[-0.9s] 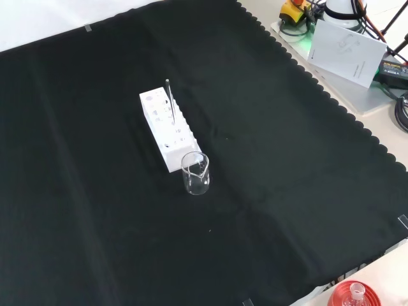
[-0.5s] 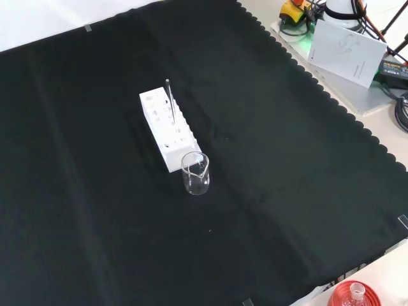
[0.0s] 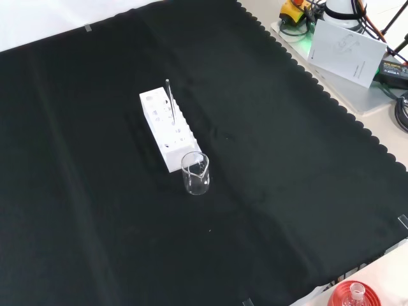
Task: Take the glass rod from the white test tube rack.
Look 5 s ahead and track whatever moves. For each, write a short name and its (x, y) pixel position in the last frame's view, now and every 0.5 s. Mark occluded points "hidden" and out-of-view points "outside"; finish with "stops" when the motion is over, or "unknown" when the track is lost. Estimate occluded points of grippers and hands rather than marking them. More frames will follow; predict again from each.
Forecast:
robot's hand: outside outside outside outside (159, 8) (156, 26) (158, 34) (161, 48) (164, 69) (167, 78) (168, 85)

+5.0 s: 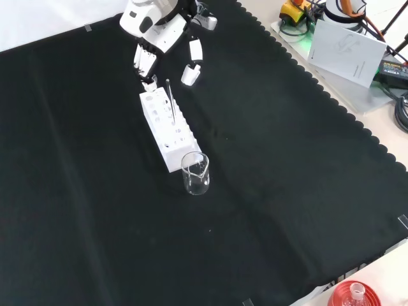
glass rod: (172, 111) (172, 111) (172, 111) (172, 111) (172, 111) (172, 111) (172, 111) (173, 111) (173, 106) (174, 101) (176, 94)
robot's hand: (168, 85) (170, 91) (167, 91) (165, 90) (166, 95) (166, 94) (170, 95) (169, 90) (168, 83) (171, 78) (174, 69)

